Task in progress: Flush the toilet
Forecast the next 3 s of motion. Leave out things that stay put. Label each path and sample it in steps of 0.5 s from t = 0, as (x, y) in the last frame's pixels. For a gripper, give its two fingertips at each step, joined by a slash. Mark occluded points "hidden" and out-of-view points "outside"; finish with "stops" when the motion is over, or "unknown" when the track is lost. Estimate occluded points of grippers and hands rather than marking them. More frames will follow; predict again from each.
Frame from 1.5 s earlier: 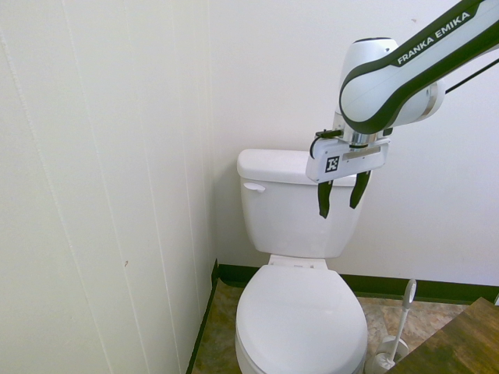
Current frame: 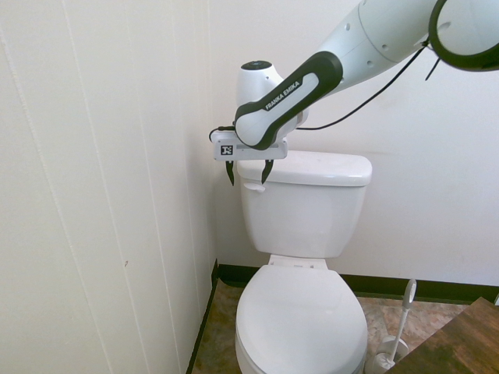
robot gripper: (233, 185)/(263, 184) (237, 183)/(260, 182) (241, 181)/(258, 181) (246, 182)/(255, 182) (251, 185)/(254, 185) (253, 189)/(254, 189) (253, 190)/(254, 190)

